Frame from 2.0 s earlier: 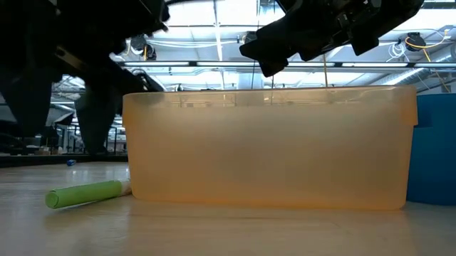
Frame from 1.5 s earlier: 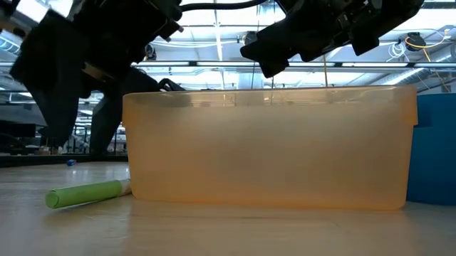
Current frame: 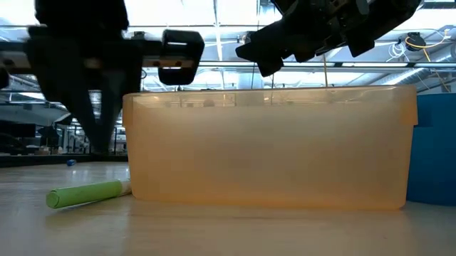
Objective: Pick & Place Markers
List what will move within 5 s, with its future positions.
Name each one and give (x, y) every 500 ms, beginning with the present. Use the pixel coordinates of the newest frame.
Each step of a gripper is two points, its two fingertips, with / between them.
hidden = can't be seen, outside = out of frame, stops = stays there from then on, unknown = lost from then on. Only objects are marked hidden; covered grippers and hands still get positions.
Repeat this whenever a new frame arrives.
green marker: (114, 189) (123, 188) (109, 191) (104, 192) stops
robot's left gripper: (103, 149)/(102, 149) (119, 172)/(118, 172) (106, 192)/(105, 192) (73, 191)/(72, 191) (22, 151)/(21, 151) (39, 136)/(39, 136) (83, 148)/(82, 149) (122, 81)/(122, 81) (69, 105)/(68, 105) (76, 144)/(74, 146) (105, 155)/(129, 151)
robot's right gripper: (245, 54)/(235, 64) (246, 56)/(236, 66) (246, 55)/(236, 65) (246, 56)/(236, 66) (244, 52)/(235, 62) (243, 52)/(233, 61) (246, 60)/(236, 70) (245, 59)/(235, 68) (239, 58)/(233, 69) (236, 65)/(232, 77) (239, 64)/(235, 79)

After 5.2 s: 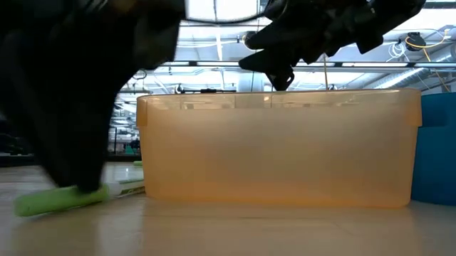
green marker: (104, 192) (80, 188) (80, 185) (92, 50) hidden (285, 53) hidden hidden hidden (372, 195) (372, 195)
translucent orange bin: (279, 148) (285, 148) (315, 148) stops
robot's left gripper: (73, 179)/(96, 183) (42, 214)/(56, 226) (8, 203)/(7, 206) (26, 81)/(25, 80) outside (267, 21)/(270, 16) (228, 119)/(241, 113) (126, 84)/(135, 89) (59, 134)/(78, 136) (64, 152)/(83, 153) (62, 166)/(83, 168)
robot's right gripper: (242, 61)/(238, 76) (253, 50)/(245, 68) (268, 37)/(256, 57) (266, 27)/(254, 49) outside outside outside outside outside outside outside

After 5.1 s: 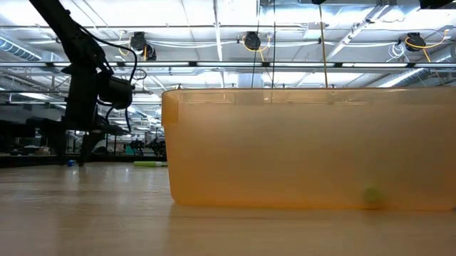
blue marker: (72, 163) (88, 162) (120, 132) (160, 72) (230, 46) hidden hidden hidden hidden hidden hidden
robot's left gripper: (64, 167)/(84, 168) (74, 166)/(77, 166) (100, 143)/(102, 143) (143, 84)/(144, 82) (201, 61)/(202, 58) (230, 94)/(235, 88) (186, 71)/(190, 67) (136, 111)/(143, 113) (158, 142)/(165, 141) (150, 169)/(155, 171) (147, 172)/(148, 172)

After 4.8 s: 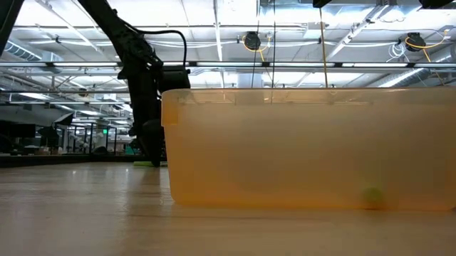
green marker: (372, 195) (372, 195) (372, 195) (372, 195) (372, 195) (372, 195) (368, 195) (379, 195) stops
green marker: (164, 164) (158, 147) (168, 74) (223, 28) (280, 70) hidden (278, 187) stops
robot's left gripper: (148, 171)/(151, 172) (139, 161)/(140, 161) (156, 83)/(157, 82) (194, 41)/(195, 38) (268, 80)/(270, 77) (264, 94)/(268, 88) (178, 34)/(176, 29) (112, 67)/(106, 60) (92, 70)/(82, 63) (89, 64)/(80, 58) (86, 57)/(76, 51)
robot's right gripper: outside outside outside outside outside outside outside outside/(327, 7) (362, 17)/(352, 29) (372, 48)/(362, 57) (372, 65)/(361, 72)

